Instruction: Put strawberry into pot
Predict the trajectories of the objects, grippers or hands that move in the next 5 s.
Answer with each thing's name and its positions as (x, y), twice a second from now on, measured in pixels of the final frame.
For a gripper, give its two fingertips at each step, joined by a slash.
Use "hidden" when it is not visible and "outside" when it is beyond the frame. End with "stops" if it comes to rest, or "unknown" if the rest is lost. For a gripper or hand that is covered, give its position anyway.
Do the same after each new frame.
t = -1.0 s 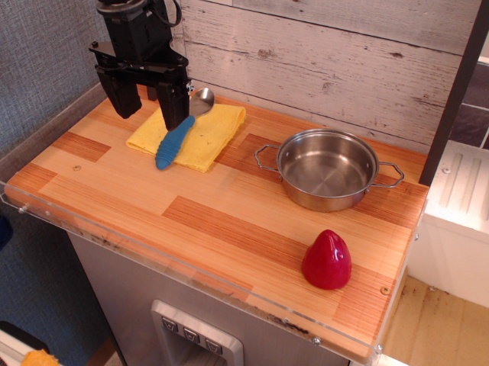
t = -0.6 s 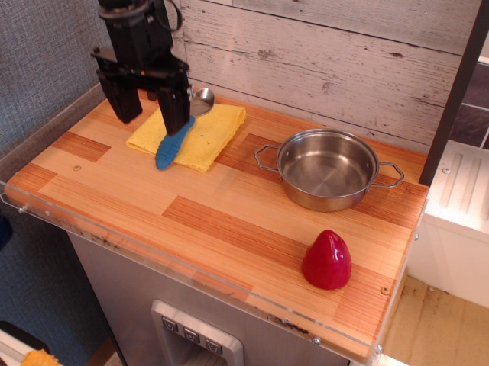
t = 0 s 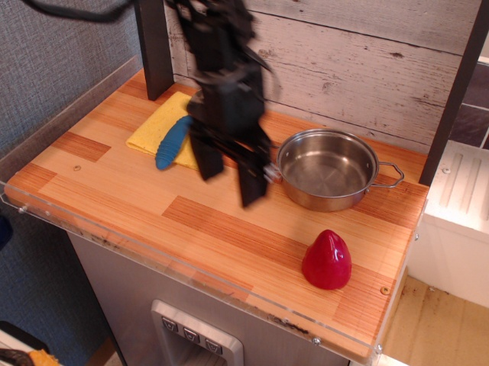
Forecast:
red toy strawberry: (327, 262) (327, 262) (327, 262) (327, 261) (325, 256) (325, 200) (325, 144) (332, 173) (332, 179) stops
black robot gripper: (212, 176)/(251, 204) (275, 194)/(312, 232) (300, 197)/(334, 243) (312, 230)/(339, 278) (309, 242)/(335, 281) (306, 190)/(334, 223) (303, 139)/(333, 164) (314, 146)/(346, 174) (254, 99)/(293, 122) (178, 119)/(221, 133) (154, 120)/(198, 139)

